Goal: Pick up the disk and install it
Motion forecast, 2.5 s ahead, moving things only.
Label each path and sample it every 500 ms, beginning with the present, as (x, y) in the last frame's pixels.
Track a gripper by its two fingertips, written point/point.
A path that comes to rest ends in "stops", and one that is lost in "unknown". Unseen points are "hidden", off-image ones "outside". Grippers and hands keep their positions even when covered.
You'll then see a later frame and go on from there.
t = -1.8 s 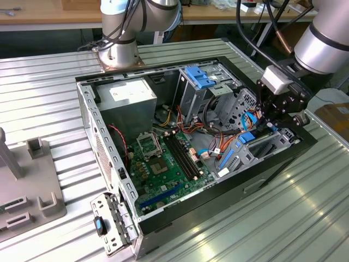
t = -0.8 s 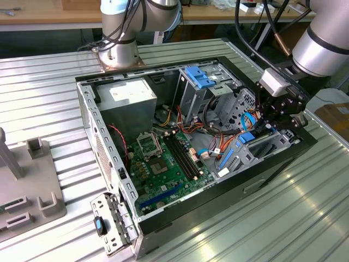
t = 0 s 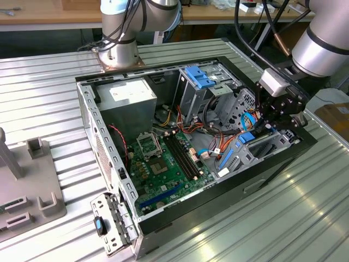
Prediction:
gripper: (260, 126)/(261, 128) (259, 125)/(262, 129) (260, 123)/(264, 127) (263, 120)/(266, 124) (264, 117)/(268, 122) (262, 114)/(266, 118)

